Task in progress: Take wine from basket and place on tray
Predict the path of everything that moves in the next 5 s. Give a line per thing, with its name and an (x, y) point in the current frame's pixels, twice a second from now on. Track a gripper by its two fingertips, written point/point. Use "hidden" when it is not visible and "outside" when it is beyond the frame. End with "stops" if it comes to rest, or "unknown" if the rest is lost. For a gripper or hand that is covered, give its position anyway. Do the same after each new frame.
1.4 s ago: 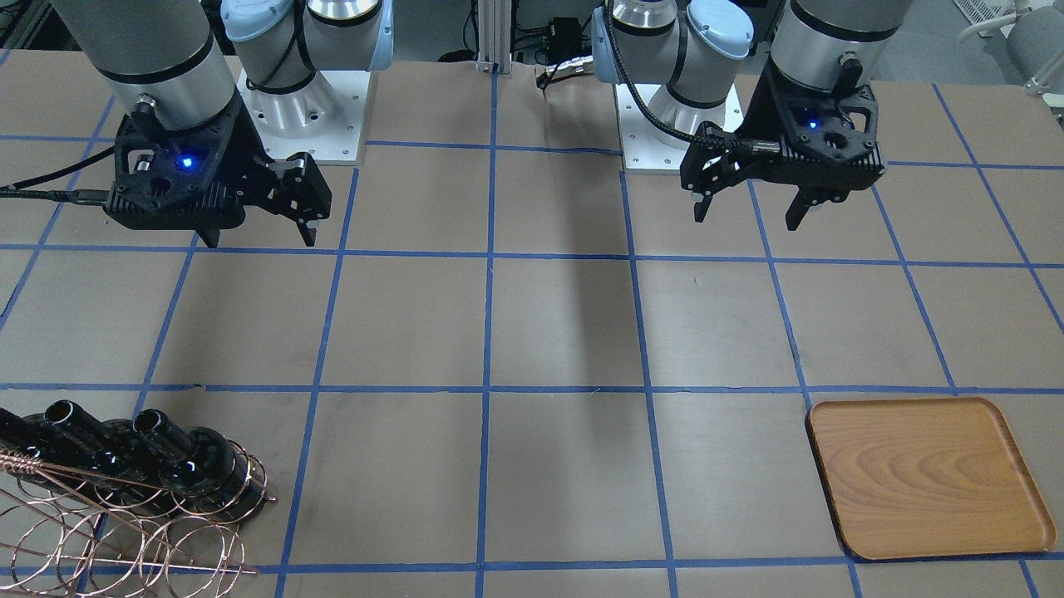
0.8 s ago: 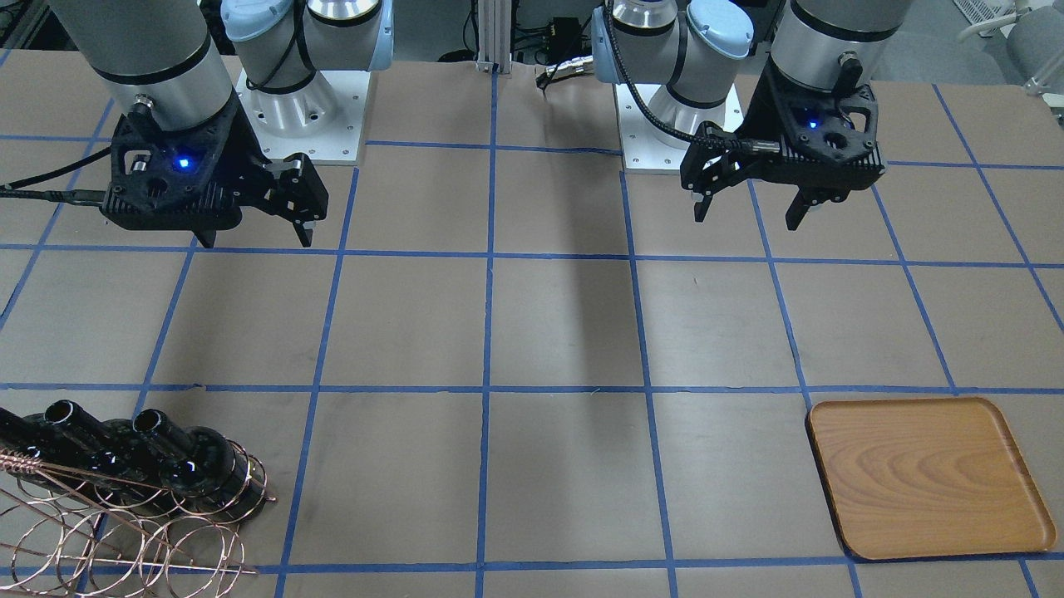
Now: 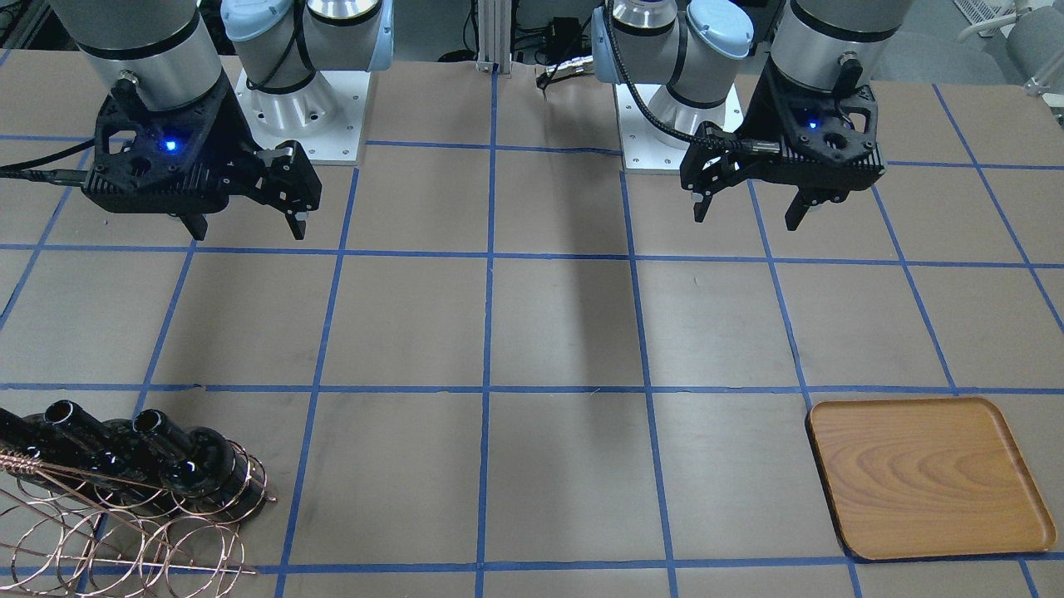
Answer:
dark wine bottle: (115, 450) (115, 450) (115, 450) (115, 450) (115, 450) (115, 450) (115, 450) (114, 450) (110, 447) (106, 445) (109, 428)
robot's right gripper: (298, 230)/(206, 227) (296, 236)/(201, 234) (212, 253)/(110, 254) (93, 305)/outside (98, 364)/(9, 373) (104, 394)/(28, 401) (109, 415)/(40, 420) (103, 415)/(49, 419) (102, 402)/(69, 404) (88, 405)/(54, 407) (56, 389)/(18, 393)

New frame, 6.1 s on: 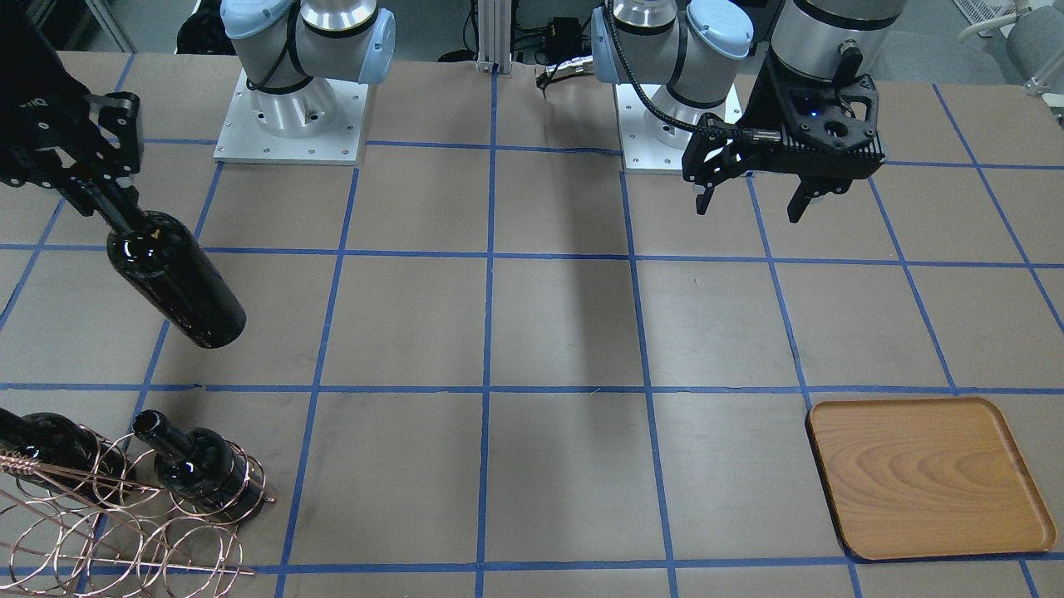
dark wine bottle: (168, 271) (291, 280) (413, 289) (536, 298) (569, 304) (577, 308) stops
robot's left gripper: (789, 211)/(704, 205) (796, 204)/(710, 199) (804, 200)/(718, 195) (806, 195)/(721, 190) (808, 191)/(723, 186) (808, 190)/(723, 185) (804, 188)/(720, 184) (753, 194)/(673, 202) (662, 227)/(589, 239) (624, 255)/(557, 264) (624, 255)/(558, 263)
robot's right gripper: (130, 202)/(92, 206) (303, 239)/(269, 240) (466, 250)/(437, 249) (543, 246)/(517, 245) (573, 253)/(549, 251) (587, 252)/(547, 249) (566, 249)/(491, 241) (443, 290)/(359, 280) (293, 310)/(201, 298) (274, 297)/(180, 288) (297, 298)/(207, 298)

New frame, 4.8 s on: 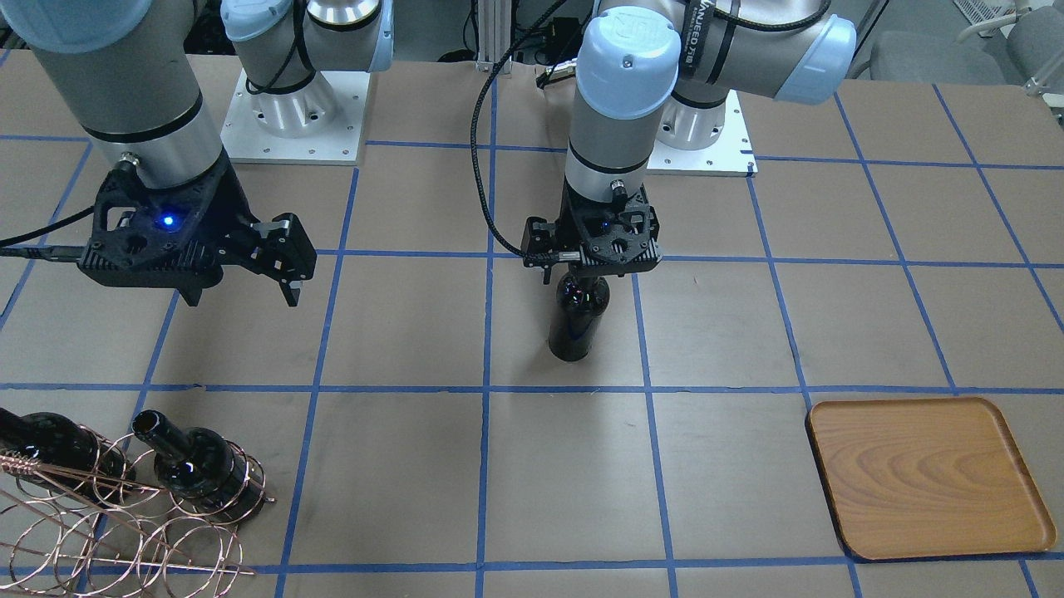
dark wine bottle: (578, 309) (578, 309) (591, 307) (631, 299) (711, 302) (841, 331) (916, 388) (956, 436) (967, 460) (973, 464) (975, 467)
robot's left gripper: (623, 257)/(556, 265) (620, 254)/(563, 261) (604, 252)/(581, 255) (626, 243)/(600, 245) (748, 240)/(719, 241) (913, 271)/(883, 271) (999, 335)/(970, 335) (1044, 388)/(1014, 387) (1046, 414)/(1018, 413) (1052, 417)/(1025, 415) (1057, 415)/(1025, 414)
robot's right gripper: (289, 294)/(198, 291) (299, 300)/(209, 301) (301, 301)/(212, 303) (304, 294)/(215, 296) (308, 287)/(221, 289) (305, 256)/(217, 257) (305, 241)/(218, 242) stops

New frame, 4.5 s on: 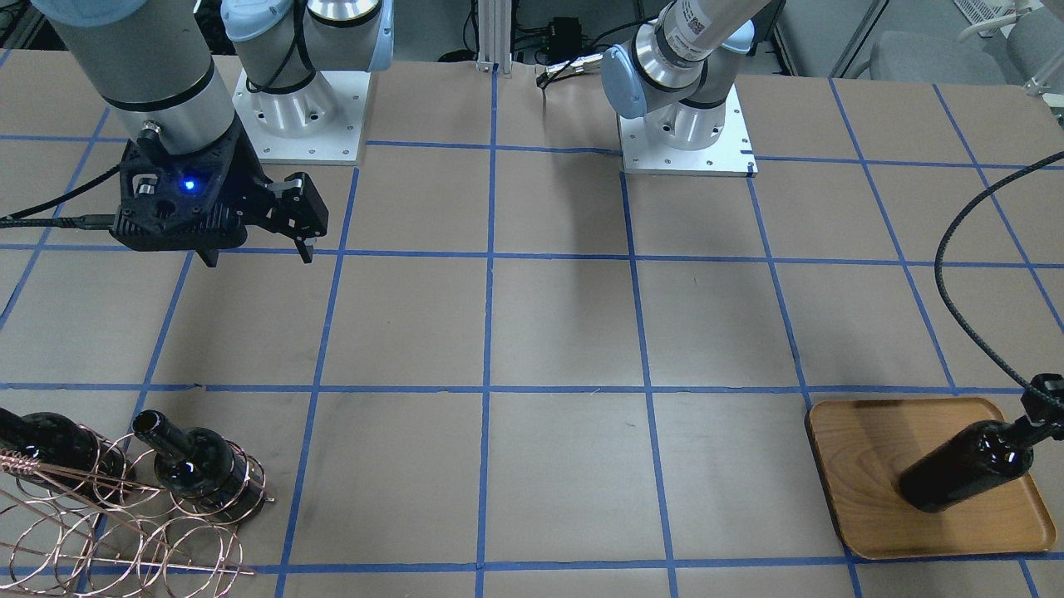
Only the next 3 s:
robot's left gripper: (1052, 417)/(1025, 415) (1055, 415)/(1026, 414) outside/(1027, 407) outside/(1010, 367) (921, 295)/(856, 299) (817, 244)/(751, 241) (786, 224)/(712, 217)

